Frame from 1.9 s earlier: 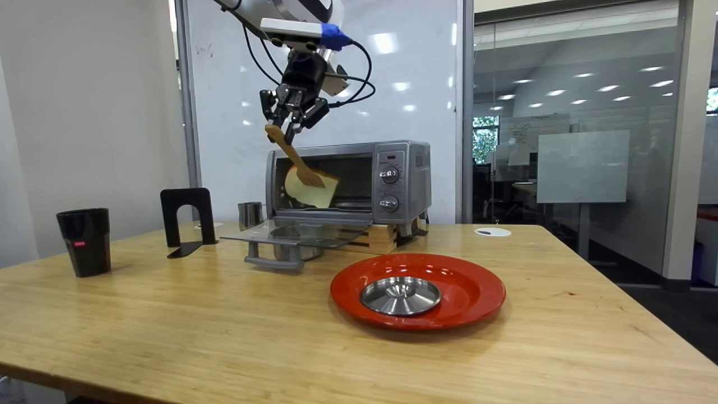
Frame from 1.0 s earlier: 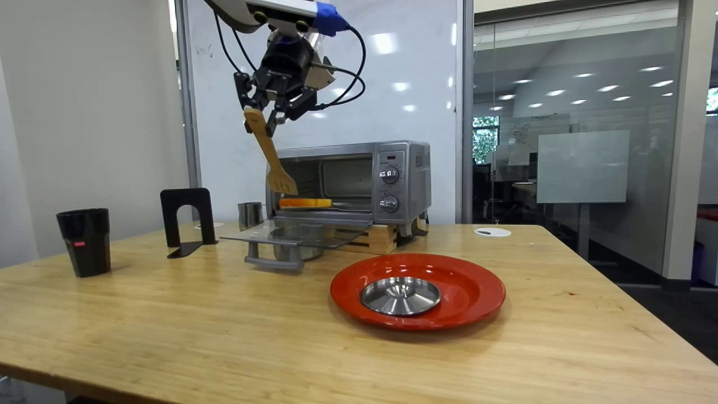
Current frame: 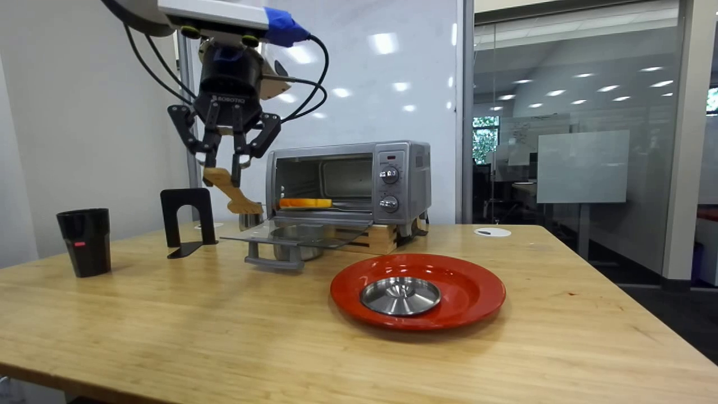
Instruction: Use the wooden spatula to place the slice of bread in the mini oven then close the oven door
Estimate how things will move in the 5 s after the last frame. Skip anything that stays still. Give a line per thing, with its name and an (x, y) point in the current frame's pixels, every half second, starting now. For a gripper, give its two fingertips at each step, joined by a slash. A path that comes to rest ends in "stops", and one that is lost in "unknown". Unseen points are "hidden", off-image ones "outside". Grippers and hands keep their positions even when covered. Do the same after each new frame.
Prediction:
wooden spatula: (232, 194) (205, 236) (185, 253) (175, 267) (171, 286) (167, 293) (164, 301) (162, 306) stops
gripper: (233, 185)/(211, 184) (212, 244)/(190, 246) (199, 271)/(176, 274) (191, 286)/(168, 291) (187, 302)/(165, 308) (186, 312)/(164, 318) (202, 304)/(150, 318) (226, 273)/(156, 292) (254, 246)/(196, 270) (270, 232)/(218, 259) (294, 209)/(241, 223)

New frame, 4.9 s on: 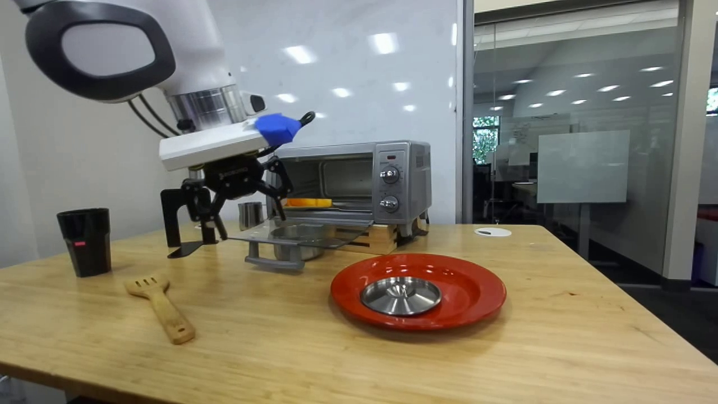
glass oven door: (296, 236) (296, 236) (296, 236) (296, 236) (296, 236) (296, 235) (295, 233) (294, 230) (294, 224) (296, 209) (303, 195)
gripper: (280, 221)/(227, 240) (334, 178)/(282, 181) (370, 181)/(321, 166) (370, 205)/(330, 178) (365, 224)/(330, 194) (365, 238)/(331, 206) (348, 255)/(317, 222) (337, 251)/(307, 218) (333, 239)/(304, 205) (322, 218)/(292, 181) (317, 183)/(284, 150)

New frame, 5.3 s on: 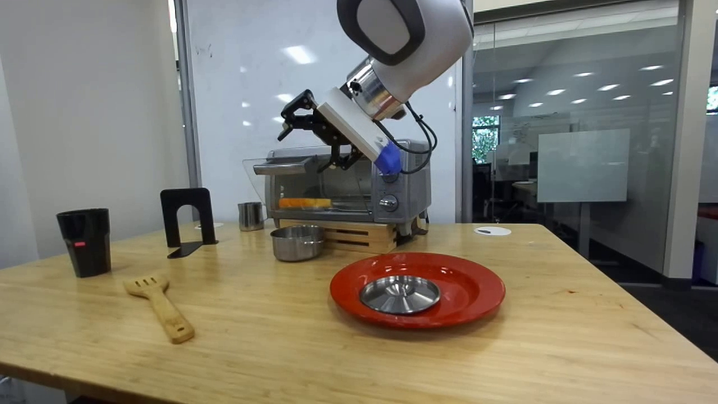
glass oven door: (307, 189) (312, 185) (316, 184) (318, 183) stops
gripper: (317, 171)/(281, 142) (325, 162)/(284, 144) (328, 163)/(287, 159) (326, 166)/(286, 168) (339, 158)/(301, 167) (342, 153)/(306, 167) (346, 145)/(313, 166) (353, 113)/(324, 137) (355, 97)/(329, 122) (340, 156)/(306, 176) (319, 178)/(279, 197)

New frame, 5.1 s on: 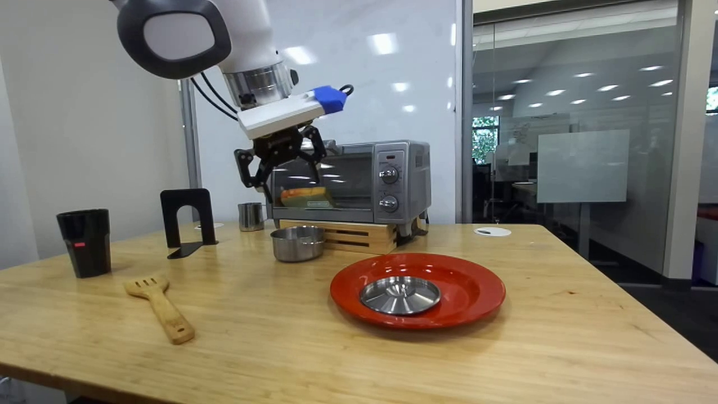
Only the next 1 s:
gripper: (315, 183)/(273, 202) (270, 173)/(214, 180) (247, 134)/(189, 138)

